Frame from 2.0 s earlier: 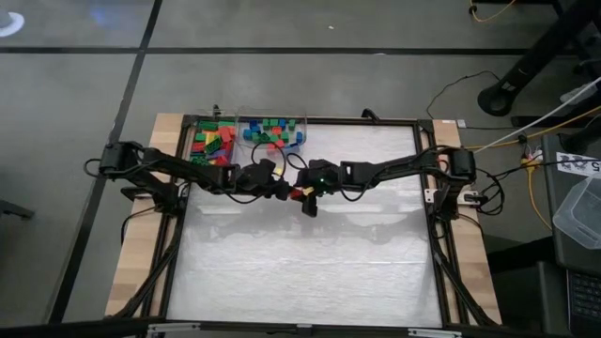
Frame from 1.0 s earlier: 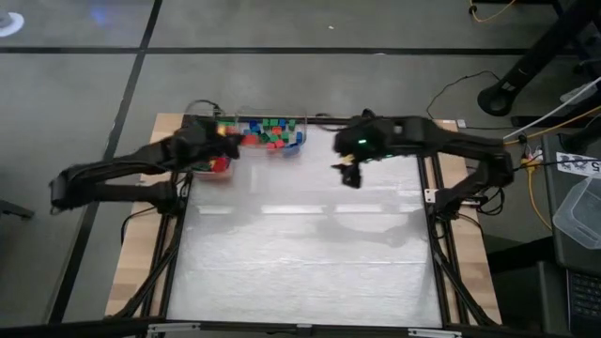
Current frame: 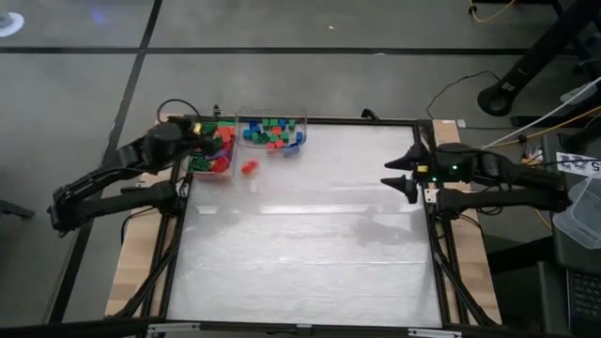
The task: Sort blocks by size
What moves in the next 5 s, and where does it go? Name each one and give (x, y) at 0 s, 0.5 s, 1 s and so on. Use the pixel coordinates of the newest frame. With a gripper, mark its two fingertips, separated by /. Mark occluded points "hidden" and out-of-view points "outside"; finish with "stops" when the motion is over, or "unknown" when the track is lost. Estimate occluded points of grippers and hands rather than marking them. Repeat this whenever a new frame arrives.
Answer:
orange toy brick: (250, 167) (272, 188) (277, 192) (277, 192) (277, 192) (276, 191) (274, 186) (261, 166) (230, 138) (220, 131) (221, 134)
robot's left gripper: (204, 128)/(214, 130) (202, 147)/(207, 151) (249, 168)/(251, 176) (271, 180)/(271, 191) (284, 187)/(282, 198) (281, 186)/(279, 196) (276, 189)/(276, 195) (280, 168)/(281, 174) (219, 133)/(225, 139) (210, 127)/(218, 131) (203, 130)/(211, 135)
robot's right gripper: (379, 180)/(383, 166) (384, 174)/(387, 160) (360, 182)/(364, 168) (353, 182)/(357, 169) (355, 187)/(357, 173) (355, 192)/(356, 178) (356, 193)/(356, 179) (368, 193)/(367, 178) (371, 199)/(369, 184) stops

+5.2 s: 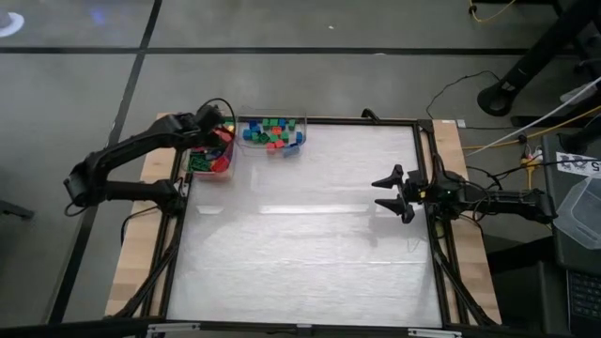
robot's left gripper: (202, 131)/(210, 136) (203, 132)/(210, 137) (209, 135)/(215, 140) (209, 135)/(216, 140) (209, 135)/(216, 140) (209, 135)/(216, 140) (209, 133)/(216, 138) (212, 132)/(222, 139) (214, 131)/(228, 143) (224, 145)/(229, 160) (231, 167)/(229, 184)

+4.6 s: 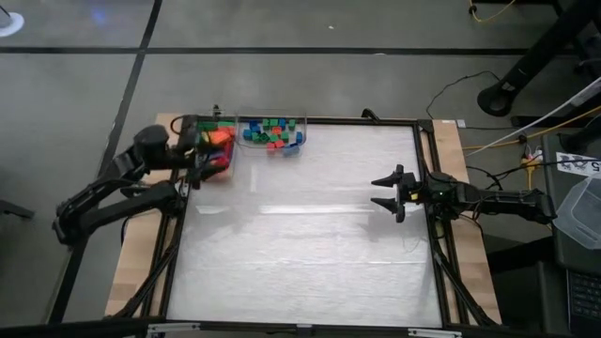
robot's left gripper: (225, 149)/(228, 165) (233, 172)/(230, 189) (237, 186)/(230, 205) (237, 192)/(229, 212) (237, 192)/(229, 212) (237, 192)/(229, 212) (237, 192)/(229, 212) (237, 192)/(229, 212) (237, 192)/(229, 212) (239, 180)/(235, 200) (239, 174)/(238, 194)

